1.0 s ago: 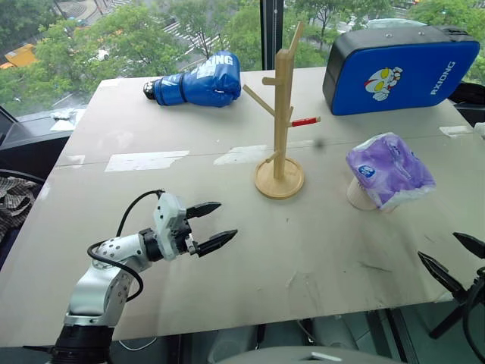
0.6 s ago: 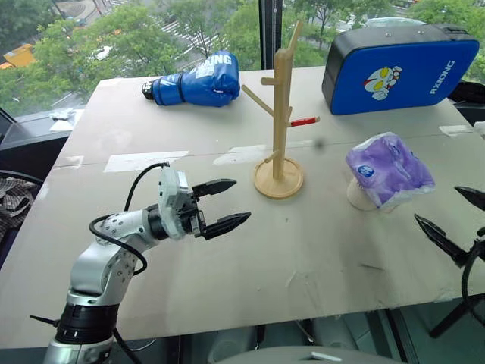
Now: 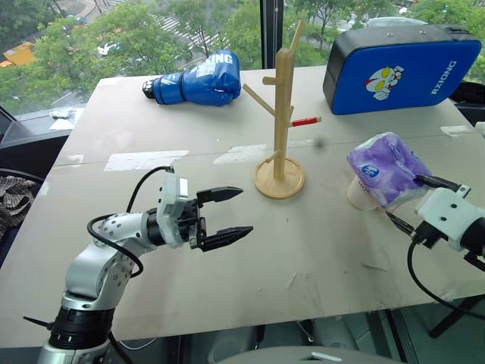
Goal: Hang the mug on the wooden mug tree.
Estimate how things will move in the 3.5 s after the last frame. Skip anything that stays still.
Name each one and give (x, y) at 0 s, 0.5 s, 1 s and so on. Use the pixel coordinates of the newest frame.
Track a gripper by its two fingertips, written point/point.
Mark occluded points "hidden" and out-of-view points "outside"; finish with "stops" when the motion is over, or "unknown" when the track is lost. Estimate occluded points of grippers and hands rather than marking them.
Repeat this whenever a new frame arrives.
purple tissue pack: (390, 171) (391, 152) (459, 162) (445, 178) (447, 184) (444, 183) (440, 180) (440, 180)
pale pink mug: (375, 184) (375, 184) (375, 184) (375, 184) (378, 185) (374, 170) (346, 143) (302, 141)
left gripper: (243, 190)/(253, 227) (242, 192)/(255, 228) (252, 195)/(262, 233) (252, 199)/(262, 237) (250, 197)/(260, 235) (240, 189)/(252, 226) (225, 183)/(243, 217) (214, 183)/(237, 215)
right gripper: (386, 212)/(414, 179) (394, 174)/(400, 168) (455, 176)/(461, 169) (407, 213)/(435, 203) (392, 201)/(416, 196) (397, 167)/(404, 164) (365, 133)/(369, 127) (313, 122)/(313, 116)

